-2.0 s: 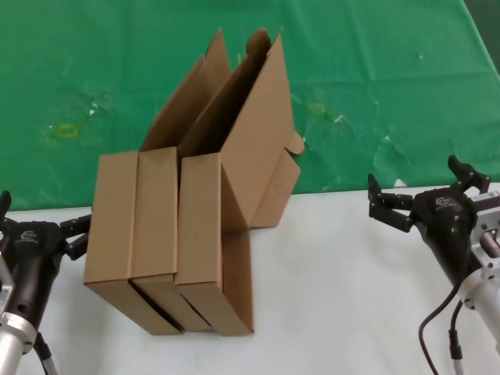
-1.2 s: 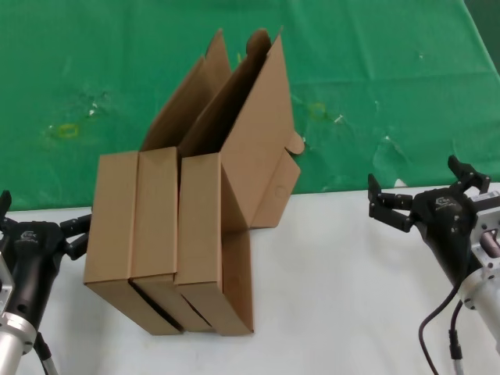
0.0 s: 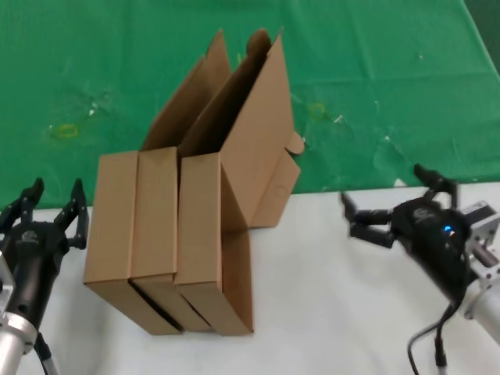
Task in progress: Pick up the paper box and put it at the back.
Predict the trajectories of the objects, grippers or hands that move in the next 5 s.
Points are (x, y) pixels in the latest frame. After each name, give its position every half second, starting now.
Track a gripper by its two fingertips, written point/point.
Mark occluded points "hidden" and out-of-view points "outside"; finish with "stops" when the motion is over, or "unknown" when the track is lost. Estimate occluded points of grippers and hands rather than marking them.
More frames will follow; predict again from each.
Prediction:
brown cardboard box with open lid: (235, 195) (235, 195) (235, 195) (235, 195) (235, 195) (235, 195) (235, 195) (237, 194) (293, 153) (377, 88) (428, 48)
robot's left gripper: (30, 186)/(72, 185) (43, 184)/(60, 183) (49, 183)/(55, 183) stops
robot's right gripper: (343, 196)/(413, 168) (295, 296)/(328, 223) (255, 351)/(273, 260) (219, 360)/(235, 266) (222, 361)/(234, 274) (222, 347)/(230, 278) (216, 320)/(220, 291) (220, 314)/(221, 303) (265, 282)/(266, 275) (377, 167)/(378, 162) (432, 126)/(431, 121)

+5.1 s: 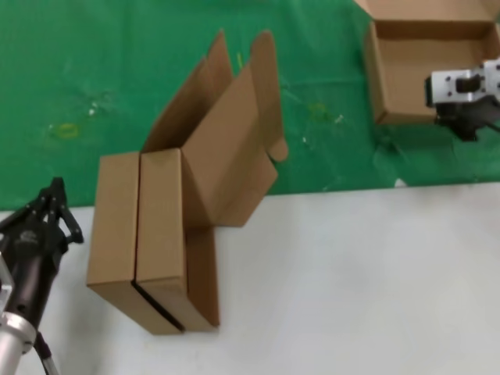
brown cardboard box with open lid: (434, 43) (444, 42) (435, 52) (424, 71) (420, 87) stops
robot's left gripper: (49, 183)/(55, 183) (49, 183)/(55, 183) (49, 183)/(55, 183) (49, 183)/(55, 183) (49, 183)/(55, 183) (48, 183)/(55, 183) (41, 184)/(62, 183) (26, 187)/(74, 186) (10, 192)/(86, 190) (2, 196)/(92, 194) (1, 196)/(92, 194)
robot's right gripper: (439, 122)/(439, 117) (444, 120)/(443, 115) (432, 129)/(432, 124) (430, 133)/(430, 127) (431, 140)/(431, 119) (433, 150)/(432, 106) (435, 158)/(435, 96) (432, 162)/(432, 93) (357, 181)/(364, 115) (296, 191)/(319, 127) (278, 187)/(321, 130)

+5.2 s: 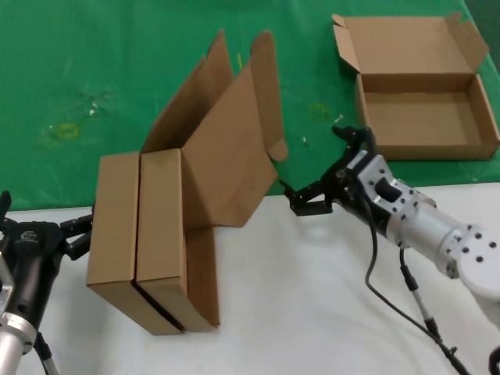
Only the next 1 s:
robot's right gripper: (283, 182)/(334, 131) (326, 176)/(395, 144) (371, 179)/(449, 161)

